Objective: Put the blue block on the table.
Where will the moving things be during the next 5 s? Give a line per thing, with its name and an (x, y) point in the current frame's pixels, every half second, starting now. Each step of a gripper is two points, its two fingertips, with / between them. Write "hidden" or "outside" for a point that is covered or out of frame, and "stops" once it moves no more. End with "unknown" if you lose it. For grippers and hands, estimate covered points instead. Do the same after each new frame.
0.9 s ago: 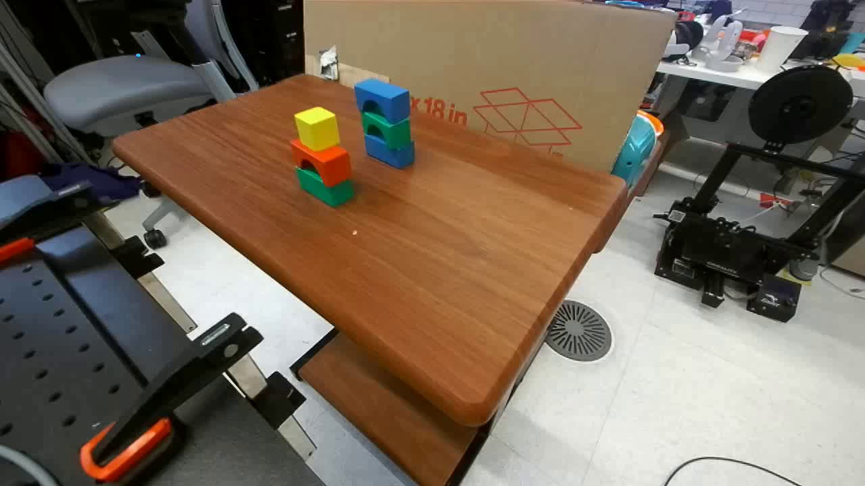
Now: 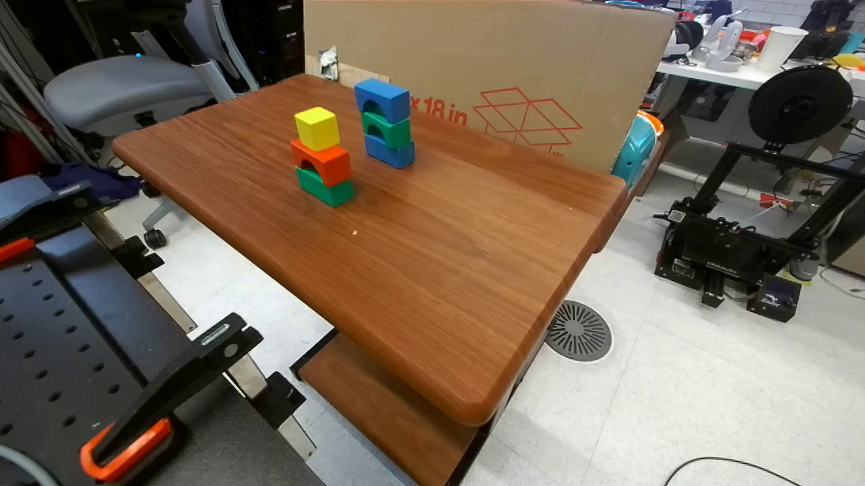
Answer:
black Robotiq gripper: outside outside outside outside outside outside outside (312, 44)/(378, 58) (322, 60)/(386, 74) (332, 75)/(395, 90) (340, 85)/(401, 99)

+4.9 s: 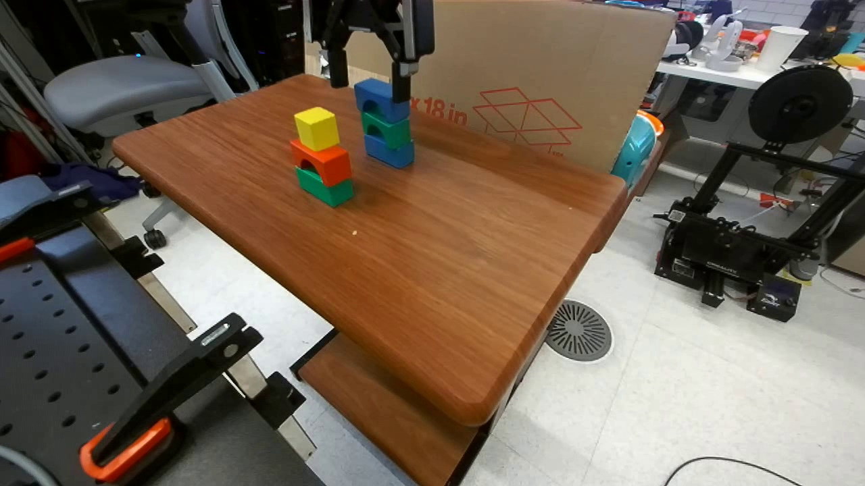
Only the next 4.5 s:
blue arch block: (383, 99) (379, 86) (375, 74) (381, 63) (413, 89) (437, 163) (436, 201) stops
black Robotiq gripper: (339, 86)/(401, 101) (342, 80)/(399, 93) (345, 73)/(396, 85) (355, 66)/(404, 77) (382, 90)/(437, 106) (405, 158)/(461, 184) (405, 191)/(458, 219) (402, 181)/(465, 210) outside outside

